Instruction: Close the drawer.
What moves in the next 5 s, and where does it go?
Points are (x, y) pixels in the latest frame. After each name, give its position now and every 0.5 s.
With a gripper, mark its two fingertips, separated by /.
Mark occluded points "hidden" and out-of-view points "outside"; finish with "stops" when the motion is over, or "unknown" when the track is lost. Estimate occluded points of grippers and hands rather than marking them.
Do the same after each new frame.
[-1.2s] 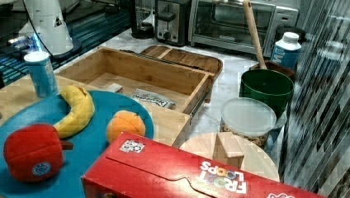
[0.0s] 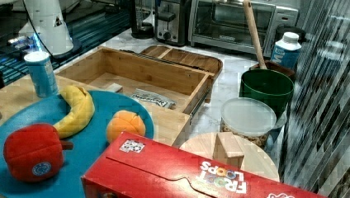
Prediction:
wooden drawer with black handle: (137, 88) (137, 88) (137, 88) (137, 88) (137, 88) (135, 90) (132, 92) (126, 98) (107, 116) (88, 135) hidden
black robot gripper: outside outside (171, 15)/(174, 15) (176, 30)/(179, 30) (180, 45)/(184, 44) (175, 53)/(178, 52) (169, 61)/(172, 60) (162, 69)/(165, 68) (148, 80)/(150, 79) (134, 91)/(136, 90) (129, 95)/(132, 94)

